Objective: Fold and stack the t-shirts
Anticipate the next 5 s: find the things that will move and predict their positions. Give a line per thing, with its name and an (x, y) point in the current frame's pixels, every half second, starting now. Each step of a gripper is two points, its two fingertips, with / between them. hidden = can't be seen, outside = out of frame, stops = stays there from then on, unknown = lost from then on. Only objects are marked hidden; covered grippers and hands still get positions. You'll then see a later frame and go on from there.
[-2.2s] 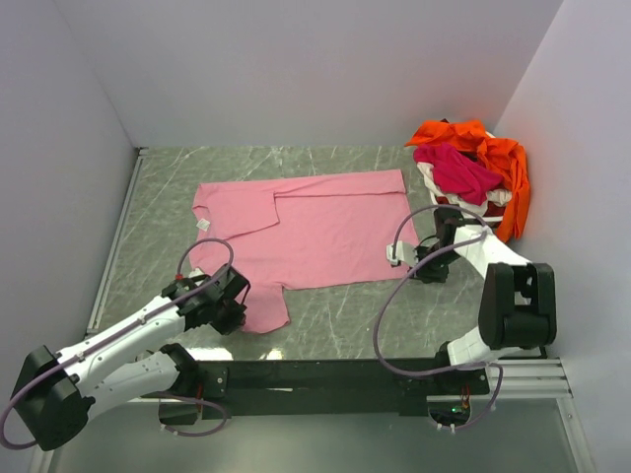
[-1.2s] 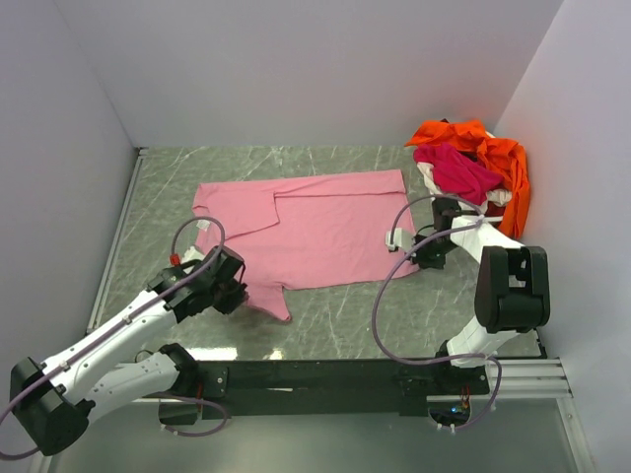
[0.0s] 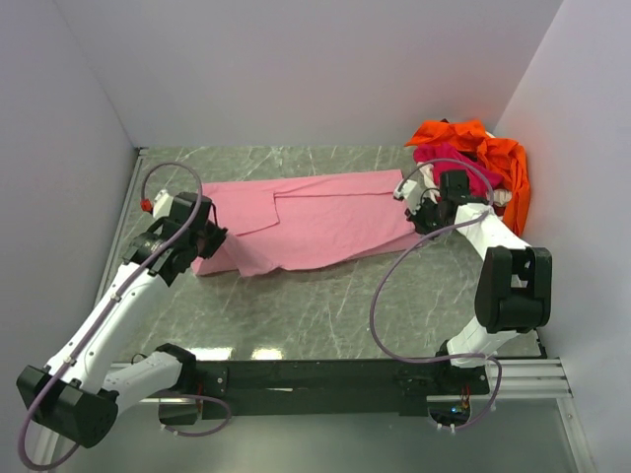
robot's left gripper: (224, 234)/(224, 234) (227, 206)/(227, 206) (230, 202)/(230, 202) (229, 193)/(229, 193) (228, 186)/(228, 186) (228, 187)/(228, 187) (230, 181)/(230, 181) (232, 176)/(232, 176) (229, 186)/(238, 178) (191, 165)/(215, 150) (198, 233)/(221, 220)
robot's right gripper: (418, 231)/(418, 231) (417, 217)/(417, 217) (416, 209)/(416, 209) (412, 211)/(412, 211) (410, 202)/(410, 202) (410, 206)/(410, 206) (411, 206)/(411, 206) (413, 206)/(413, 206) (413, 208)/(413, 208) (406, 211)/(414, 204) (378, 219)/(383, 209)

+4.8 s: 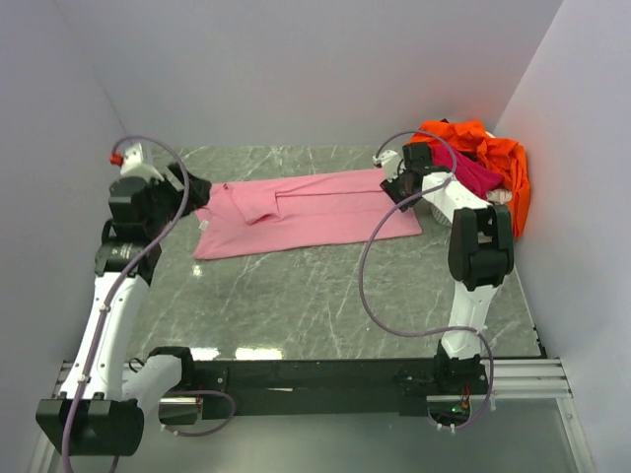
pink t-shirt: (303, 213) (303, 213) (303, 213) (305, 212) (308, 220) (317, 242) stops
robot's left gripper: (183, 194)/(209, 183) (210, 266)/(224, 247) (211, 274)/(219, 251) (210, 252)/(211, 248) (212, 210)/(212, 210) (210, 174)/(222, 165) (260, 190)/(272, 182) (262, 209)/(273, 200) (269, 200)/(271, 199) (296, 190)/(298, 188) (306, 192)/(316, 188)
robot's right gripper: (398, 207)/(406, 200) (378, 245)/(381, 234) (388, 243)/(390, 233) (389, 232)/(389, 232) (366, 287)/(366, 287) (323, 289)/(324, 276) (351, 240)/(356, 231) (361, 237)/(367, 229) stops

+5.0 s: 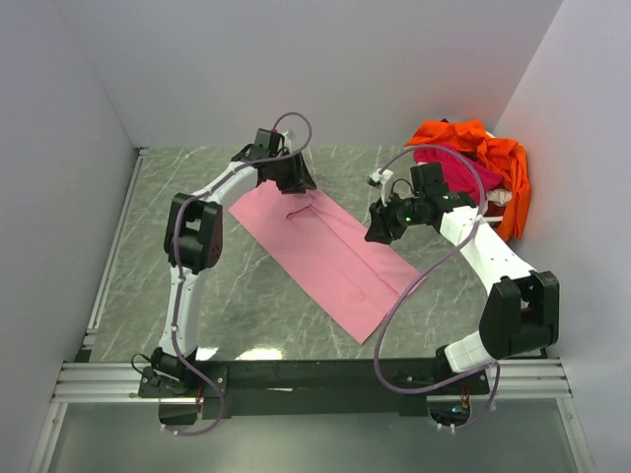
pink t-shirt: (318, 245) (318, 245) (318, 245) (318, 245) (318, 245) (318, 245) (318, 245) (316, 244) (306, 247) (295, 254) (295, 254)
robot's left gripper: (306, 191)/(316, 188) (251, 178)/(268, 173) (270, 192)/(273, 191) (290, 188)/(290, 188) (304, 192)/(308, 191) (260, 157)/(270, 153) (235, 229)/(242, 221) (232, 214)/(236, 209) (233, 189)/(234, 188) (225, 181)/(235, 175) (187, 186)/(209, 179)
robot's right gripper: (366, 238)/(371, 231) (377, 243)/(383, 238) (378, 249)/(385, 246) (380, 248)/(386, 244) (381, 246)/(387, 242) (386, 249)/(394, 245) (388, 256)/(397, 252) (390, 256)/(392, 255) (376, 270)/(376, 270) (363, 277)/(366, 274) (328, 180)/(336, 179)

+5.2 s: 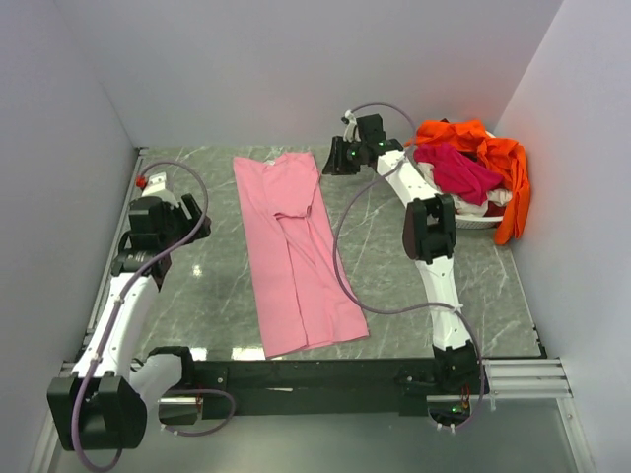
robot's left gripper: (185, 226)/(209, 219) (182, 223)/(206, 217) (185, 224)/(209, 219) (187, 225)/(210, 219) (187, 225)/(210, 219) (187, 225)/(210, 219) (188, 225)/(211, 220) (188, 225)/(211, 220) (190, 225)/(213, 220) (211, 223)/(231, 221) (215, 223)/(235, 222)
robot's right gripper: (322, 174)/(330, 174) (315, 166)/(324, 168) (315, 170)/(320, 172) (316, 176)/(317, 177) (318, 170)/(318, 170) (317, 171)/(319, 172) (318, 172)/(318, 172) (310, 173)/(310, 173) (288, 187)/(293, 187) (312, 149)/(320, 146) (323, 175)/(331, 178)

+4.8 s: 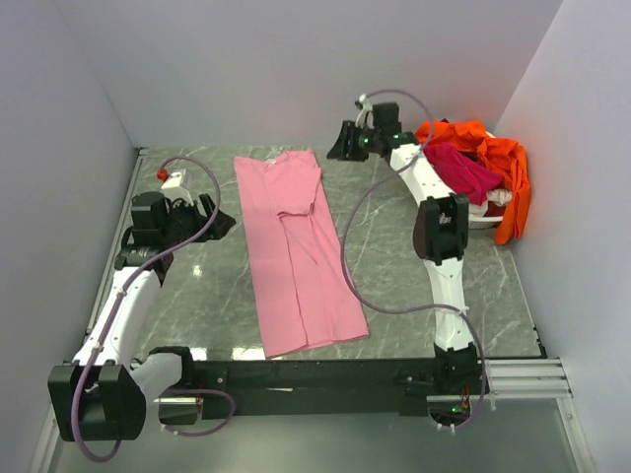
robot's left gripper: (214, 221)/(234, 220) (216, 225)/(236, 223) (217, 226)/(236, 224) (217, 226)/(236, 224) (217, 226)/(236, 224) (217, 226)/(236, 224) (217, 226)/(236, 224) (216, 225)/(236, 223) (263, 238)/(280, 248) (299, 303)/(300, 331) (287, 338)/(283, 358)
robot's right gripper: (326, 157)/(335, 159) (319, 167)/(325, 170) (318, 166)/(323, 170) (319, 167)/(322, 170) (320, 170)/(320, 170) (317, 168)/(317, 168) (275, 193)/(278, 193) (285, 162)/(286, 162) (326, 202)/(329, 199) (363, 311)/(358, 280) (364, 328)/(354, 299)

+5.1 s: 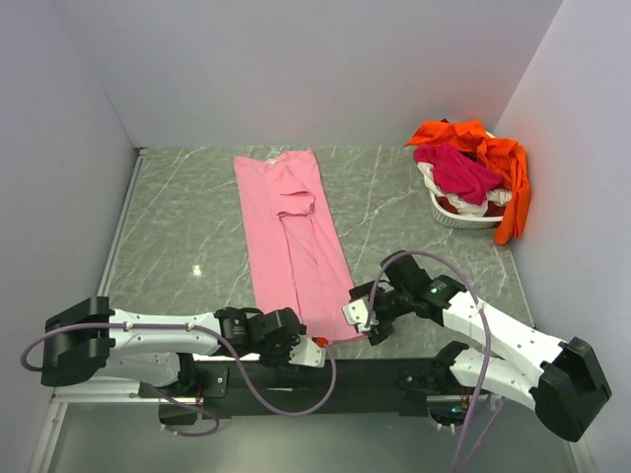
pink t-shirt: (295, 254) (295, 254) (295, 254) (294, 251) (291, 236) (290, 221) (289, 215) stops
robot's left gripper: (287, 338)/(284, 357) (290, 341)/(289, 343) (288, 340)/(288, 342) (287, 336)/(287, 337) (275, 287)/(275, 288) (268, 235)/(269, 236) (267, 217)/(267, 218) (259, 197)/(271, 214) (252, 191)/(269, 217) (263, 263)/(268, 286) (257, 261)/(259, 266)
robot's right gripper: (361, 331)/(350, 303) (360, 338)/(347, 313) (358, 339)/(348, 324) (351, 328)/(351, 328) (338, 272)/(338, 272) (324, 224)/(324, 224) (319, 209)/(319, 209) (318, 207)/(325, 193) (340, 216)/(344, 196) (343, 269)/(336, 247) (335, 265)/(329, 246)

